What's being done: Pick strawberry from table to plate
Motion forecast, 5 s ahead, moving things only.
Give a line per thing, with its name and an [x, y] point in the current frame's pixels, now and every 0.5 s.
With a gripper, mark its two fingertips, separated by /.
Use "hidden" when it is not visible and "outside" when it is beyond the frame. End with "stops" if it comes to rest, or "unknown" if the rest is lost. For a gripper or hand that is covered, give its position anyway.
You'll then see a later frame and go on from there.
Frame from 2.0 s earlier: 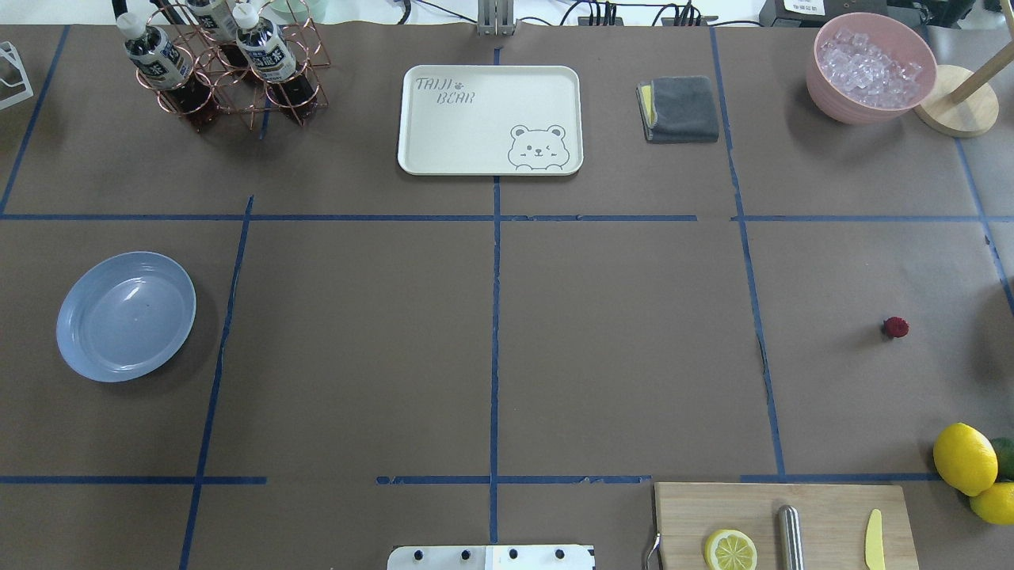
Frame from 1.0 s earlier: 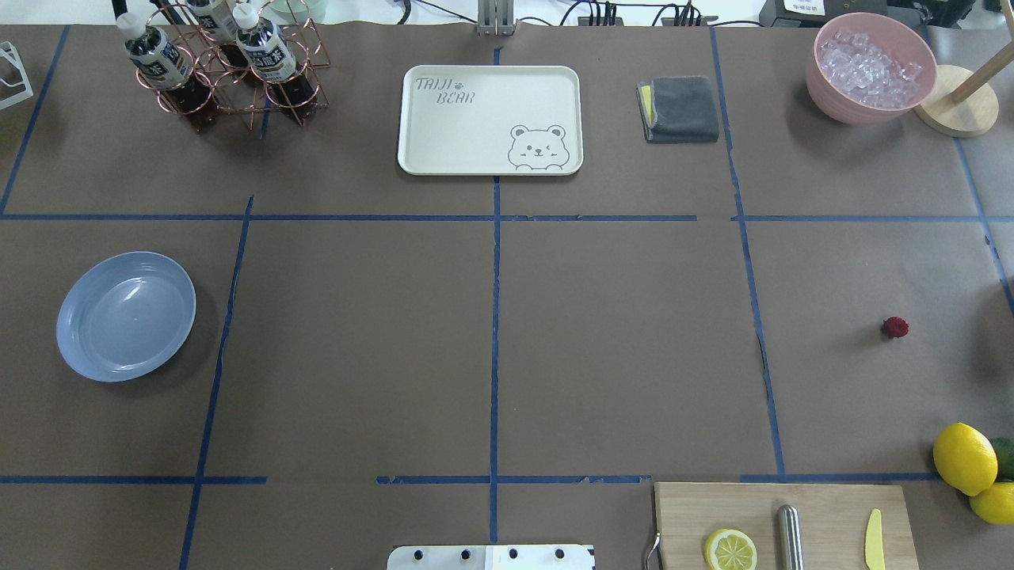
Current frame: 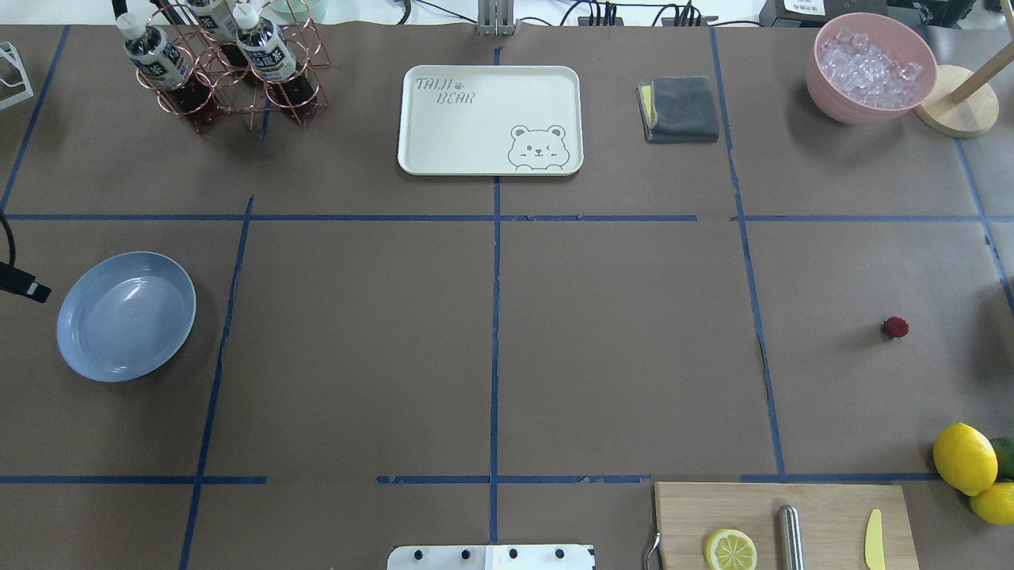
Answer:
blue plate: [127, 317] [127, 317] [127, 317] [130, 317] [186, 306] [333, 283] [523, 347] [516, 344] [504, 342] stops
robot's left gripper: [5, 284]/[47, 297] [42, 301]/[85, 308] [66, 305]/[103, 312] [90, 308]/[97, 309] [128, 297]/[130, 298] [275, 281]/[277, 281] [451, 349]/[453, 349] [452, 350]/[455, 350] [439, 348]/[442, 348] [433, 343]/[446, 341] [394, 312]/[445, 302]

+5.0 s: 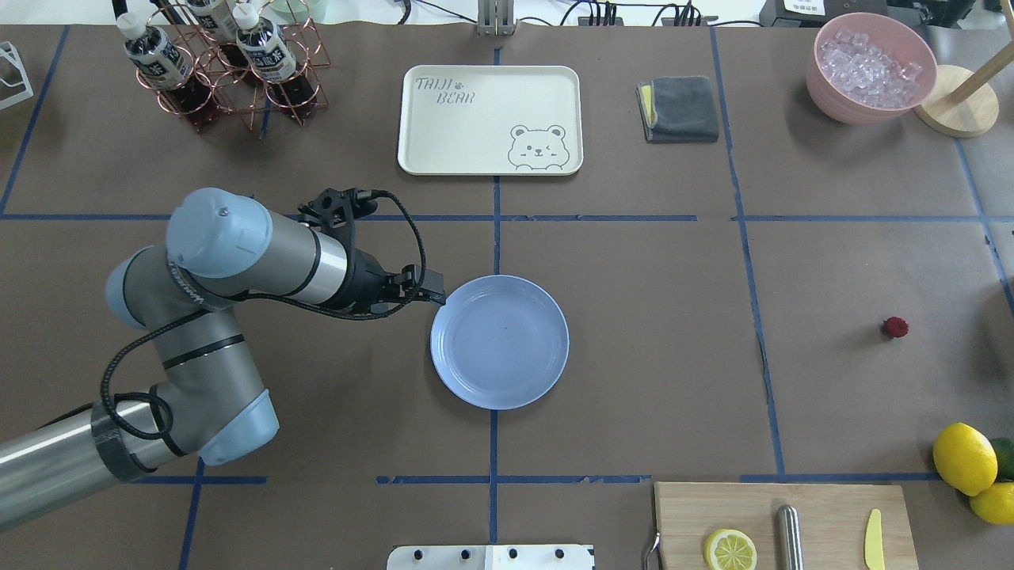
robot's left gripper: [394, 312]/[445, 302] [372, 292]/[423, 280] [369, 291]/[421, 278] [367, 291]/[419, 278] [364, 291]/[416, 278] [358, 294]/[410, 281] [354, 294]/[405, 281] [321, 289]/[372, 281] [279, 285]/[329, 281] [263, 284]/[314, 280] [259, 284]/[310, 280]
robot's right gripper: outside [936, 273]/[984, 271] [901, 300]/[951, 297] [888, 329]/[937, 323] [885, 334]/[916, 330] [884, 330]/[902, 328] [853, 310]/[870, 307] [723, 297]/[740, 297] [566, 332]/[587, 332] [484, 354]/[506, 355] [487, 352]/[509, 354]

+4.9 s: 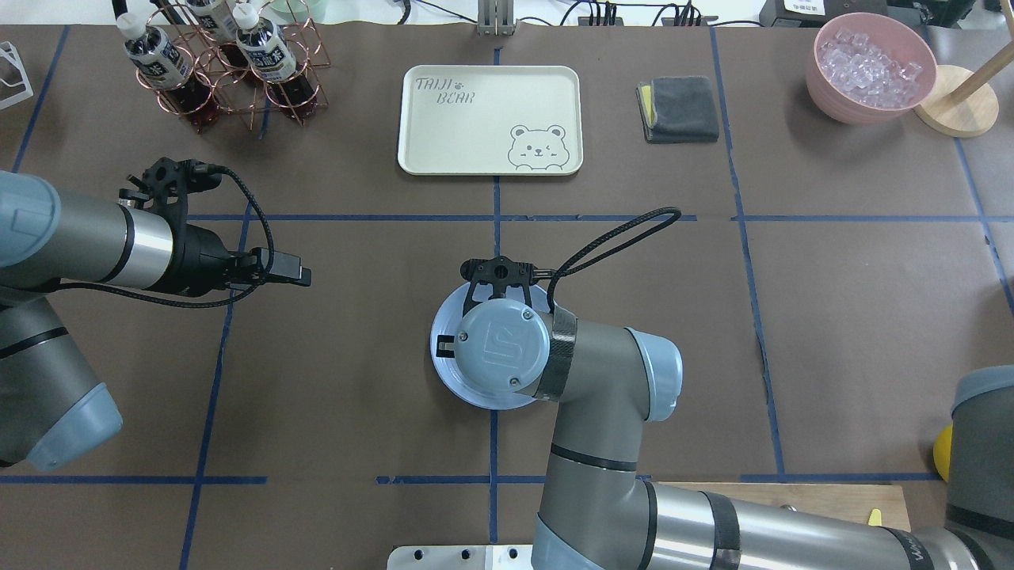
robot's left gripper: [260, 284]/[310, 280] [259, 284]/[310, 279] [259, 284]/[310, 280] [259, 284]/[310, 280] [258, 285]/[309, 280] [258, 285]/[309, 280] [256, 284]/[307, 279] [161, 264]/[212, 268] outside outside outside
robot's right gripper: [484, 352]/[505, 354] [490, 347]/[512, 349] [495, 336]/[516, 338] [497, 337]/[518, 339] [491, 337]/[512, 339] [489, 337]/[516, 340] [482, 321]/[536, 327] [598, 270]/[662, 273] [812, 223]/[878, 214] outside outside

